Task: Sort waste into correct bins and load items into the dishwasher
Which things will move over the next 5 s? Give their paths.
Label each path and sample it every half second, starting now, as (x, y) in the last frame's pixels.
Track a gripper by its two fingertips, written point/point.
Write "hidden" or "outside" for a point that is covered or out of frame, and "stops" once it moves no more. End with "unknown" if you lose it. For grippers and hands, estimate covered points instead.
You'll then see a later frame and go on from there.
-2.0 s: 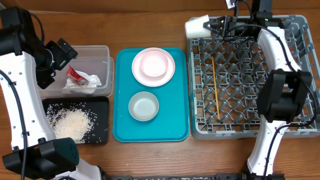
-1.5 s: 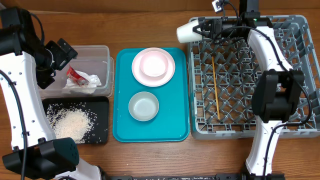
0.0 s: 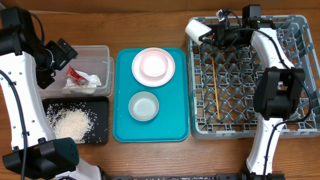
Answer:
white cup: (198, 31) (197, 34) (199, 36) (200, 43) (199, 49) (199, 49) (199, 49) (199, 49) (199, 49) (199, 49) hidden
robot's right gripper: (200, 39)/(200, 39) (200, 43)/(200, 43) (202, 45)/(205, 45) (210, 47)/(213, 48) (219, 39)/(222, 40) (200, 43)/(200, 43) (203, 41)/(203, 41) (207, 41)/(208, 41) (207, 53)/(212, 52) (193, 60)/(201, 59) (192, 69)/(200, 68)

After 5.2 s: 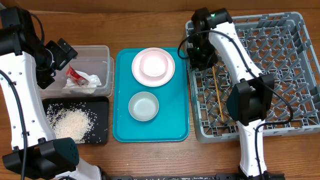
robot's right gripper: (190, 71)/(198, 70) (192, 70)/(194, 70) (192, 67)/(194, 67) (191, 66)/(193, 66) (189, 66)/(196, 66) (173, 50)/(194, 52) (152, 69)/(162, 68) (130, 110)/(139, 105) (132, 118)/(140, 112) (136, 117)/(142, 114) (138, 117)/(144, 113)

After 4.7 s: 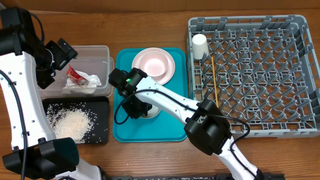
grey bowl: (146, 104) (147, 103) (148, 103) (148, 104) (148, 105) (151, 107) (155, 105) (169, 73) (199, 49) (211, 50) (206, 57)
robot's right gripper: (137, 116)/(143, 112) (139, 117)/(144, 113) (141, 118)/(145, 115) (141, 118)/(145, 115) (140, 120)/(144, 118) (143, 119)/(143, 119) (142, 113)/(142, 112) (164, 73)/(164, 73) (210, 51)/(211, 51) (213, 57)/(213, 57) (210, 64)/(210, 64)

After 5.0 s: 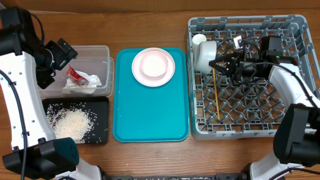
grey bowl: (206, 57) (201, 58) (202, 58) (204, 61) (206, 64) (206, 71) (206, 71) (207, 70) stops
robot's right gripper: (210, 64)/(210, 64) (204, 66)/(204, 66) (204, 67)/(204, 67) (205, 68)/(205, 68) (212, 68)/(213, 65) (218, 62)/(224, 61) (230, 64)/(230, 65) (215, 76)/(215, 76) (213, 70)/(213, 70) (212, 66)/(213, 66) (206, 66)/(208, 66)

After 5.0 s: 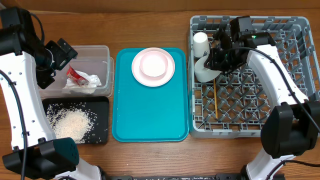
robot's right gripper: (206, 66)/(208, 66) (213, 69)/(217, 70) (209, 61)/(213, 62) (162, 65)/(167, 63) (144, 66)/(152, 62) (144, 72)/(151, 67) (145, 75)/(151, 70) (145, 75)/(150, 70) (144, 76)/(150, 71) (148, 79)/(152, 75) (149, 78)/(152, 76)

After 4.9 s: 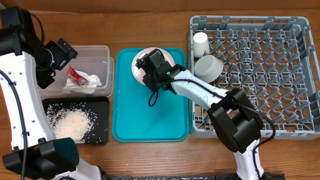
pink bowl: (151, 64) (151, 64) (175, 74) (196, 82) (210, 93) (208, 94) (206, 95) stops
robot's right gripper: (149, 79)/(152, 75) (151, 77)/(151, 77) (162, 76)/(162, 76) (204, 80)/(204, 80) (212, 92)/(212, 92) (212, 93)/(212, 93) (210, 92)/(210, 92) (210, 93)/(210, 93) (210, 91)/(210, 91) (210, 90)/(210, 91) (210, 88)/(212, 90)

